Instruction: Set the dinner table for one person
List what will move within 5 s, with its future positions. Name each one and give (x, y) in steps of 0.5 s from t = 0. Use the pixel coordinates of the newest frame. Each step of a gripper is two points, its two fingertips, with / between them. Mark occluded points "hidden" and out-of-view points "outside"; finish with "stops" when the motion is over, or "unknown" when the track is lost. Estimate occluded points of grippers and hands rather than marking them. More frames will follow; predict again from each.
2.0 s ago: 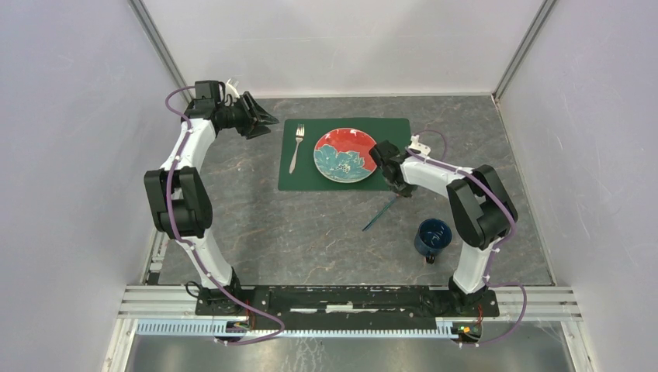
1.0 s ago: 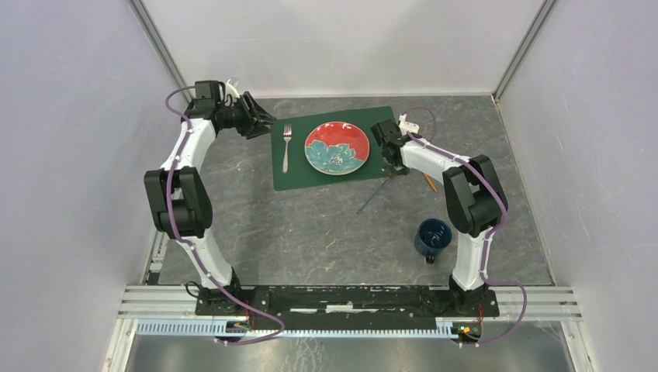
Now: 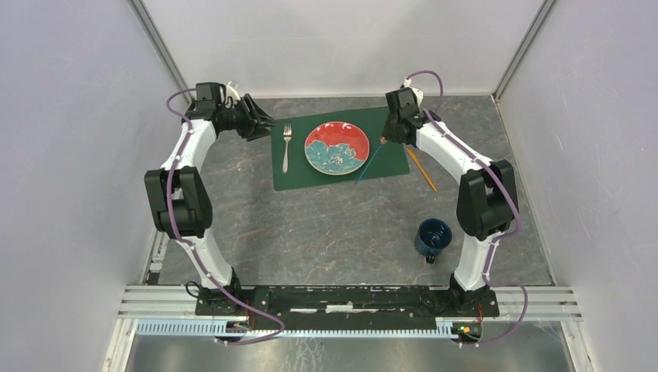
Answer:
blue-handled spoon: (371, 159) (376, 148) (379, 145) (378, 145) (384, 147) (383, 150) (376, 145) (370, 140) (370, 140) (377, 140) (377, 140)
robot's right gripper: (389, 136)/(389, 136) (386, 126)/(386, 126) (383, 123)/(383, 123) (382, 122)/(382, 122) (388, 123)/(388, 123) (387, 132)/(387, 132) (379, 124)/(379, 124) (373, 122)/(373, 122) (372, 120)/(372, 120) (381, 122)/(381, 122) (380, 121)/(380, 121)

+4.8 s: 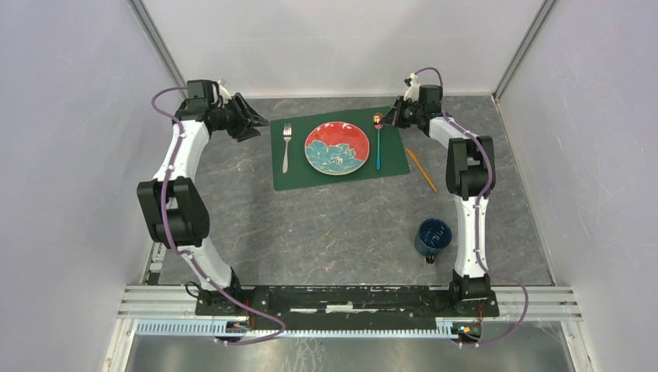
blue-handled spoon: (378, 140) (374, 142) (373, 144) (373, 144) (374, 147) (374, 153) stops
robot's right gripper: (381, 121)/(381, 121) (376, 124)/(376, 124) (365, 124)/(379, 126) (371, 129)/(388, 130) (376, 145)/(395, 144) (376, 154)/(396, 153) (376, 144)/(395, 144) (398, 144)/(420, 146) (412, 154)/(433, 155) (414, 170)/(429, 170) (414, 170)/(417, 170)

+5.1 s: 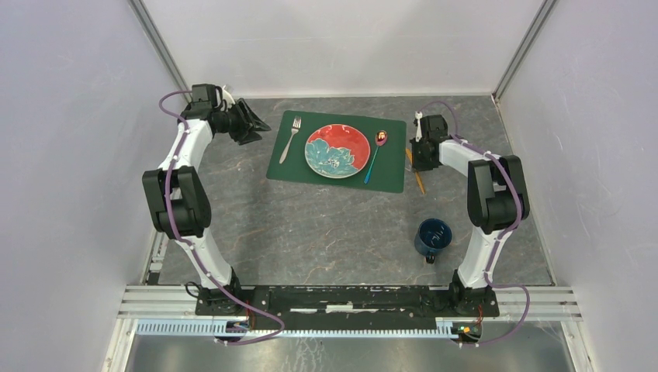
orange knife: (415, 171) (408, 168) (393, 161) (384, 157) (390, 160) (389, 161) (387, 163) stops
robot's right gripper: (413, 170)/(416, 170) (413, 169)/(413, 169) (399, 152)/(399, 152) (383, 156)/(383, 156) (392, 161)/(392, 161) (391, 161)/(391, 161) (387, 164)/(387, 164) (376, 160)/(398, 165) (386, 149)/(411, 153) (397, 169)/(422, 172) (395, 193)/(421, 196)

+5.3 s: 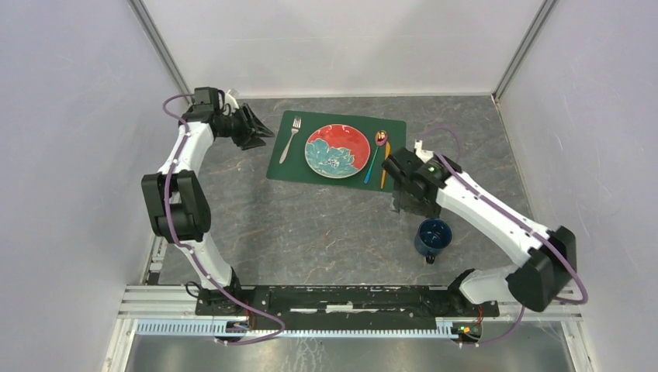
dark blue mug: (433, 237) (433, 237) (433, 237) (430, 236) (427, 234) (423, 207) (419, 179) (416, 161) (414, 143) (416, 138) (420, 134)
robot's left gripper: (266, 142)/(274, 135) (272, 145)/(280, 138) (272, 146)/(280, 140) (272, 146)/(280, 140) (271, 146)/(279, 140) (268, 147)/(277, 140) (267, 147)/(275, 141) (266, 147)/(274, 141) (265, 149)/(273, 142) (273, 158)/(282, 152) (290, 158)/(297, 154)
robot's right gripper: (401, 210)/(426, 215) (412, 224)/(435, 233) (408, 219)/(429, 228) (404, 223)/(421, 230) (415, 226)/(415, 226) (414, 206)/(414, 206) (408, 172)/(408, 172) (413, 145)/(413, 145) (404, 135)/(404, 135) (410, 126)/(410, 126) (412, 125)/(412, 125)

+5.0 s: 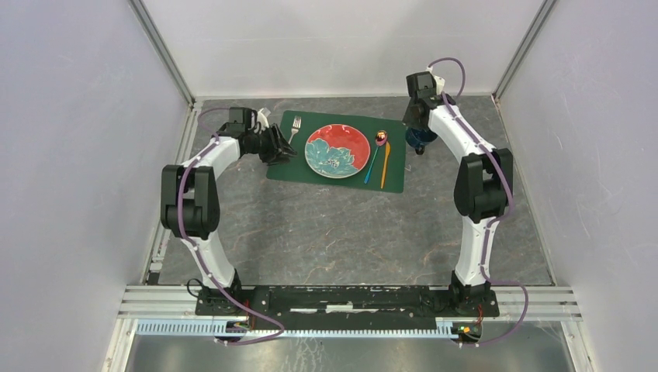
silver fork: (290, 139) (290, 139) (290, 139) (289, 142) (287, 148) (285, 152) stops
dark blue mug: (421, 134) (426, 131) (432, 128) (435, 125) (438, 123) (440, 121) (438, 122) (434, 128) (430, 134) (421, 127) (412, 126)
robot's left gripper: (290, 160)/(297, 155) (295, 161)/(303, 156) (293, 167)/(302, 161) (292, 171)/(300, 165) (294, 176)/(303, 169) (296, 187)/(305, 181) (295, 188)/(305, 181) (300, 146)/(310, 139) (309, 132)/(318, 126) (307, 123)/(317, 117) (292, 121)/(301, 115)
robot's right gripper: (413, 125)/(413, 125) (426, 119)/(426, 119) (427, 117)/(427, 117) (430, 111)/(430, 111) (432, 110)/(432, 110) (435, 110)/(435, 110) (433, 108)/(433, 108) (429, 114)/(429, 114) (428, 124)/(428, 124) (417, 117)/(417, 117) (402, 117)/(402, 117)

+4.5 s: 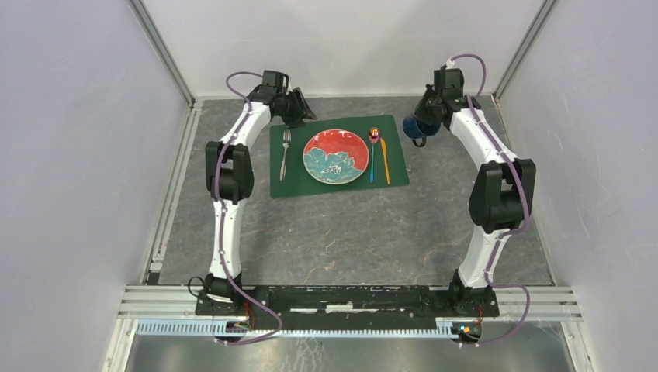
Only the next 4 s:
dark blue mug: (421, 126) (412, 126) (403, 122) (398, 118) (394, 119) (393, 120) stops
robot's left gripper: (306, 124)/(316, 118) (291, 120)/(300, 114) (288, 120)/(297, 114) (273, 115)/(282, 109) (271, 123)/(280, 116) (267, 124)/(277, 117) (262, 126)/(271, 119) stops
robot's right gripper: (414, 116)/(414, 116) (402, 118)/(402, 118) (397, 108)/(397, 108) (393, 108)/(393, 108) (388, 111)/(388, 111) (387, 111)/(387, 111) (386, 111)/(387, 111) (381, 115)/(391, 118) (380, 118)/(396, 124)

